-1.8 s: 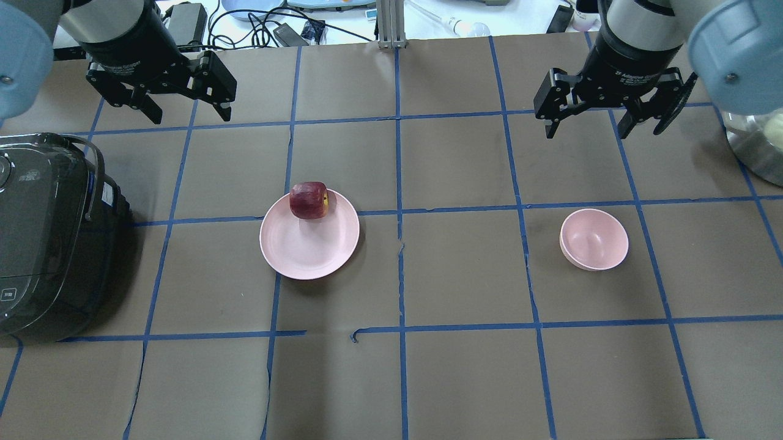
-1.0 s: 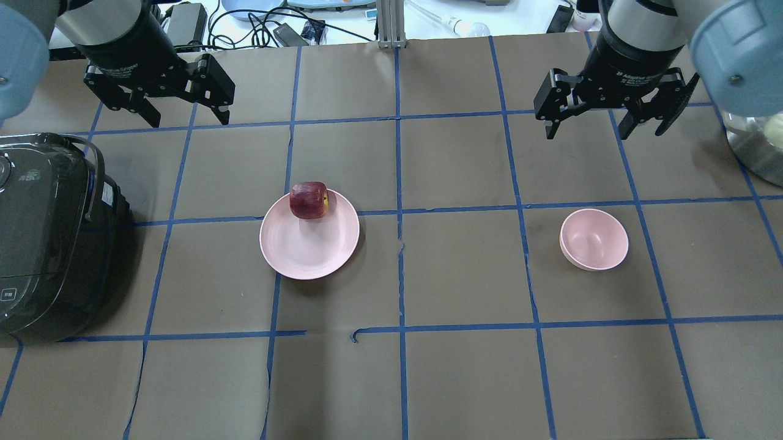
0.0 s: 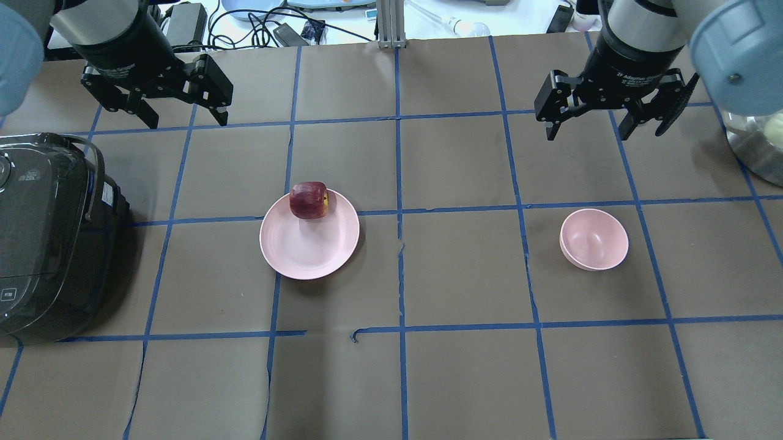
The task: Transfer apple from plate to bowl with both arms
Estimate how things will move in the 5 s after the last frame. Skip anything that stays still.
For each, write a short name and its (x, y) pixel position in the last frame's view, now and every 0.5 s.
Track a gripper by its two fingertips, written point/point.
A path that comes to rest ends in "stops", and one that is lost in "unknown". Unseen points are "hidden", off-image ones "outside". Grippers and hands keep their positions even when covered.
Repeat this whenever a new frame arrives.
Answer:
red apple: (308, 200) (308, 200) (308, 200) (308, 200) (308, 200) (308, 200) (308, 200) (308, 200) (307, 197) (303, 189) (297, 177)
small pink bowl: (593, 240) (593, 240) (593, 240) (593, 240) (593, 240) (593, 240) (593, 240) (593, 240) (593, 240) (564, 239) (516, 239)
robot's left gripper: (160, 124)/(223, 121) (164, 124)/(227, 120) (166, 124)/(228, 121) (165, 124)/(228, 121) (181, 118)/(239, 115) (245, 134)/(294, 131) (279, 169)/(323, 168) (286, 193)/(327, 193) (292, 200)/(327, 199) (290, 189)/(323, 188) (284, 175)/(318, 174)
robot's right gripper: (555, 130)/(617, 133) (556, 129)/(619, 132) (558, 126)/(621, 129) (560, 128)/(622, 130) (608, 140)/(665, 141) (623, 180)/(673, 181) (610, 224)/(653, 224) (602, 239)/(642, 239) (608, 243)/(629, 244) (610, 239)/(612, 239) (559, 233)/(561, 234)

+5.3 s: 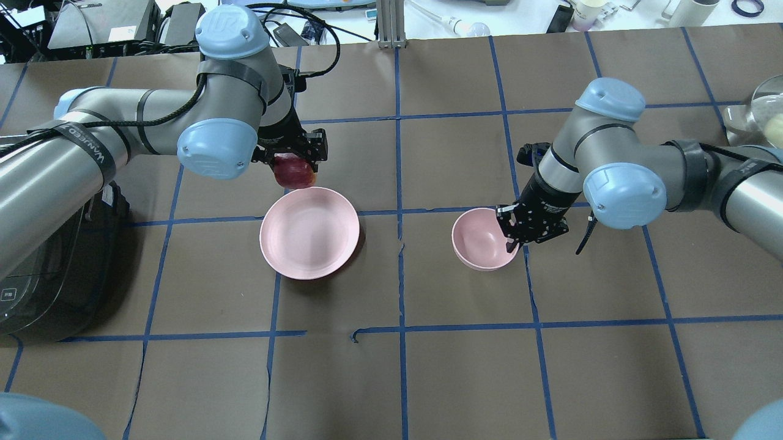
red apple: (294, 170) (288, 169) (298, 174) (340, 186) (400, 207) (452, 227) (472, 237) (476, 243) (477, 248) stops
robot's left gripper: (279, 170)/(314, 168) (272, 169)/(307, 168) (278, 174)/(313, 173) (317, 183)/(353, 179) (383, 208)/(419, 200) (435, 228)/(470, 217) (450, 240)/(485, 231) (449, 239)/(483, 232) (447, 240)/(481, 233) (445, 233)/(491, 224) (407, 190)/(458, 185)
robot's right gripper: (517, 241)/(519, 241) (502, 244)/(504, 244) (497, 241)/(512, 246) (509, 198)/(554, 207) (570, 154)/(618, 163) (604, 150)/(653, 161) (614, 156)/(665, 165) stops

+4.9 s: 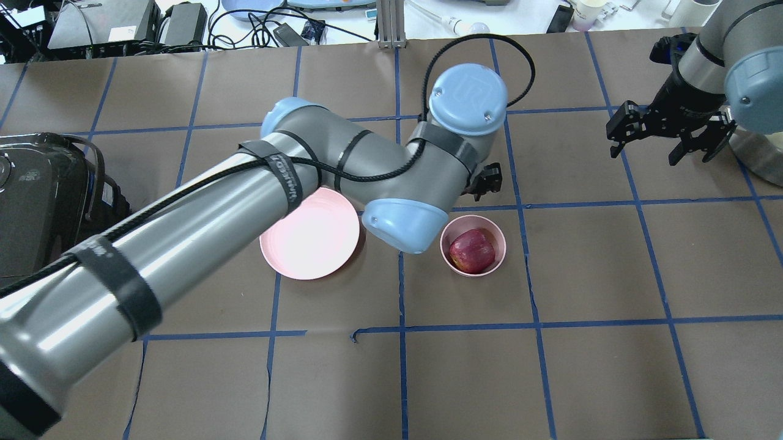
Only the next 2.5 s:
robot's left gripper: (422, 201)/(472, 195) (315, 145)/(371, 141) (200, 116)/(262, 112) (167, 112)/(229, 108) (157, 117)/(221, 115) (163, 120)/(226, 119)
robot's right gripper: (618, 153)/(669, 162) (607, 133)/(662, 140) (573, 119)/(633, 124) (561, 127)/(622, 130) stops

